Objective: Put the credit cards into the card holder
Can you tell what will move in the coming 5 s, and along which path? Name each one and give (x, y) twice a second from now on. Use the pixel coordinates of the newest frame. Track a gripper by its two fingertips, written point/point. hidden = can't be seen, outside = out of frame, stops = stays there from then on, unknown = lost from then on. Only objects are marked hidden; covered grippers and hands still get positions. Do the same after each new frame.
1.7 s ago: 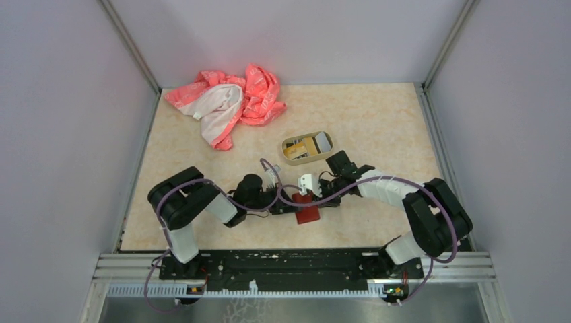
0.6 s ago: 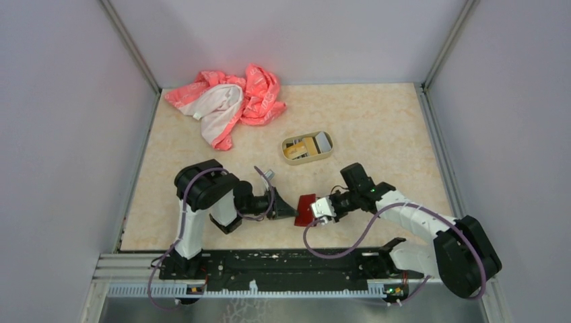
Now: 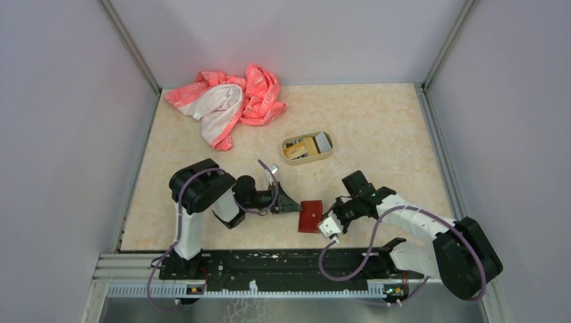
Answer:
red card holder: (310, 216) (310, 216) (310, 216) (310, 216) (313, 215) (317, 214) (320, 212) (322, 211) (323, 209) stops
robot's left gripper: (302, 208)/(302, 208) (302, 206)/(302, 206) (302, 206)/(302, 206) (304, 209)/(304, 209) (313, 210)/(313, 210) (313, 211)/(313, 211) (316, 209)/(316, 209) (318, 206)/(318, 206) stops
robot's right gripper: (323, 220)/(322, 218) (319, 214)/(317, 206) (318, 211)/(316, 202) (319, 220)/(317, 211) (324, 215)/(323, 211) (328, 207)/(327, 198) (328, 202)/(330, 192) (330, 199)/(333, 190) (334, 198)/(335, 198) (326, 186)/(326, 185) (323, 185)/(327, 178)

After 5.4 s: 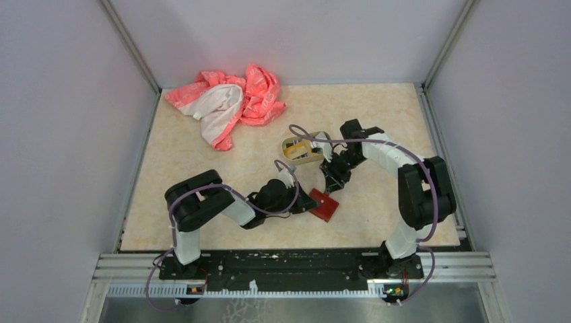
robot's right gripper: (327, 192)/(329, 186) (328, 190)/(330, 186) (329, 190)/(329, 189) (328, 191)/(329, 188) (329, 189)/(330, 188) (329, 189)/(329, 189) (326, 192)/(326, 192) (324, 199)/(324, 199) stops

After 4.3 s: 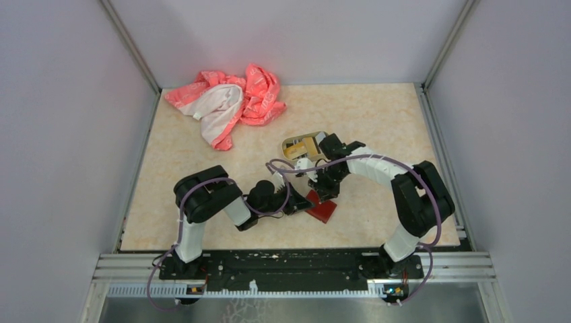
robot's left gripper: (315, 204)/(315, 204) (315, 204)/(315, 204) (315, 204)/(315, 204) (315, 205)/(315, 205) (314, 205)/(314, 205) (314, 205)/(314, 205) (314, 205)/(314, 205) (314, 205)/(314, 205) (311, 204)/(311, 204) (309, 205)/(309, 205) (291, 180)/(298, 183)
robot's right gripper: (321, 201)/(321, 201) (319, 201)/(319, 201) (321, 202)/(321, 201) (320, 203)/(320, 202) (320, 203)/(320, 203) (320, 204)/(320, 203) (321, 206)/(321, 205) (321, 207)/(321, 207) (321, 211)/(320, 211) (322, 214)/(321, 208) (345, 166)/(360, 143)

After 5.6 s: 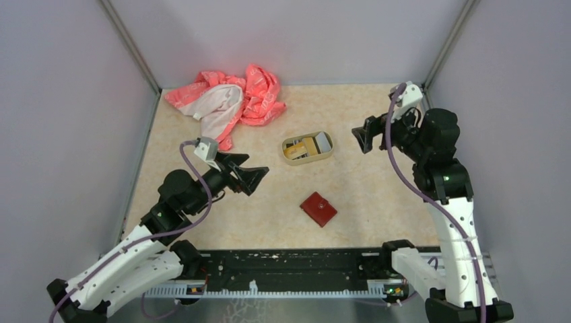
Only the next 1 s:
robot's left gripper: (249, 156)/(267, 167) (248, 166)/(264, 178) (245, 175)/(258, 186)

